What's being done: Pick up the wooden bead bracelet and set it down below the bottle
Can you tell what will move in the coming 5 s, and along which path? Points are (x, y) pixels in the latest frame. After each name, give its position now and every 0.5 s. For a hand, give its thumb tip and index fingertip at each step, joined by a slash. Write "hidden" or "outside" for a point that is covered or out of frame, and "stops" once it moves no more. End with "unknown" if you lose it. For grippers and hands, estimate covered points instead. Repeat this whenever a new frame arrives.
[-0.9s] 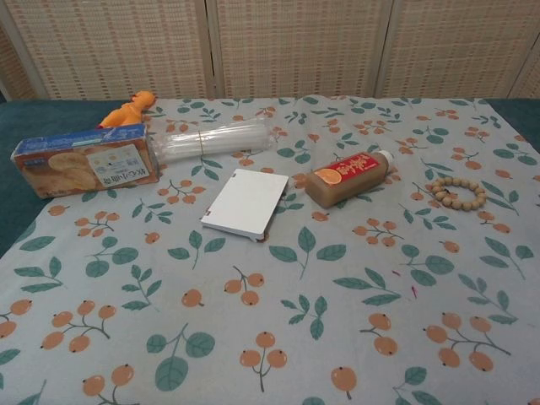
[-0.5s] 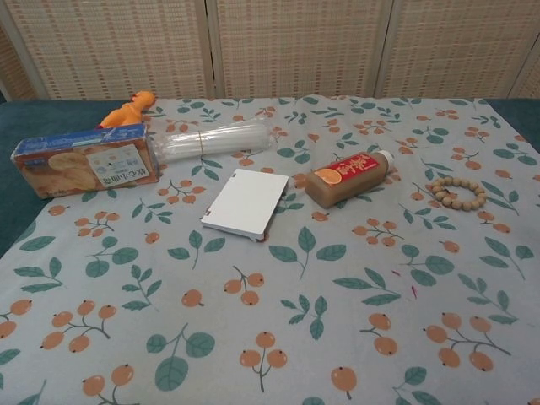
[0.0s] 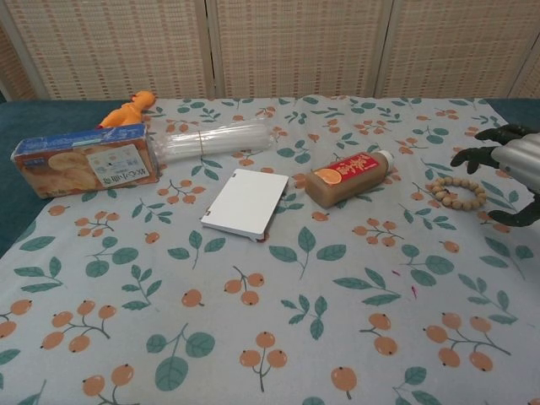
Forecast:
wooden bead bracelet: (459, 193) (459, 193) (460, 193) (469, 188) (441, 191) (415, 164) (387, 172) (371, 193) (366, 205) (358, 215) (348, 224)
five-fingered robot hand: (489, 214)/(470, 171) (474, 213)/(465, 186) (471, 212)/(466, 195) (473, 200)/(469, 191) (445, 191)/(448, 182) (423, 152)/(409, 148) (411, 149)/(376, 149) (395, 172)/(364, 172) (385, 195)/(367, 187) (374, 202)/(361, 202) (368, 209)/(357, 224)

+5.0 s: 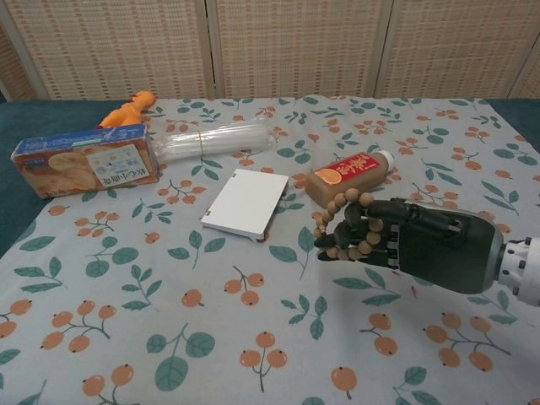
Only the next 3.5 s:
wooden bead bracelet: (348, 224) (342, 235) (347, 233) (367, 207) (430, 192) (433, 210) (435, 218) (435, 219)
five-fingered robot hand: (368, 209)/(357, 224) (359, 222)/(334, 256) (364, 230)/(329, 257) (381, 209)/(349, 239) (437, 205)/(424, 225) (447, 238)/(431, 227) (475, 238)/(441, 190) outside

